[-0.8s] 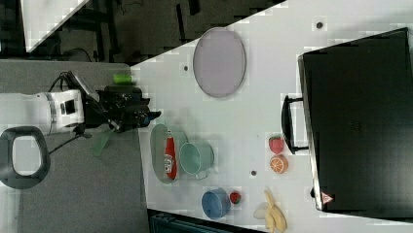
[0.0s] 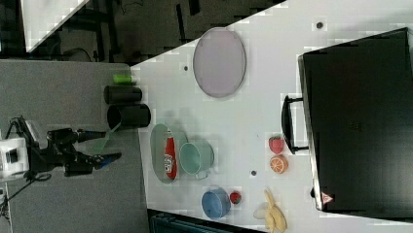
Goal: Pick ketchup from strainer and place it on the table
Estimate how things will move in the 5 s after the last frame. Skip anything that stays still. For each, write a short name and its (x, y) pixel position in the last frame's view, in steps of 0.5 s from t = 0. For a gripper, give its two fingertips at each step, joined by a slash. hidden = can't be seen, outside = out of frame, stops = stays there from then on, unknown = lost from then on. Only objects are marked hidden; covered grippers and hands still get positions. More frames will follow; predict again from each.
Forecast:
red ketchup bottle: (170, 157) (170, 157) (170, 157) (170, 157) (170, 156) (170, 154) (170, 152) (151, 151) (123, 150) (148, 132) (184, 110)
black robot gripper: (106, 134)/(121, 155) (106, 154)/(118, 162) (112, 168)/(120, 166) (144, 169)/(150, 167) (165, 169)/(170, 167) (169, 165)/(174, 164) (172, 162)/(176, 161) (153, 163)/(158, 163) (123, 163)/(129, 164) (144, 144)/(152, 148) (176, 120)/(185, 129)

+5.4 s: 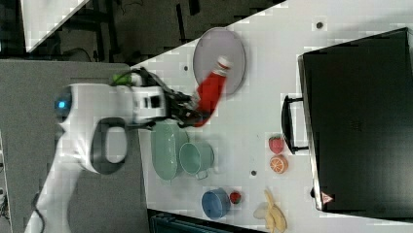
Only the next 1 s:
red ketchup bottle: (210, 94) (226, 108) (242, 122)
black robot gripper: (198, 103)/(209, 115) (215, 116)/(225, 128) (231, 129)/(241, 141)

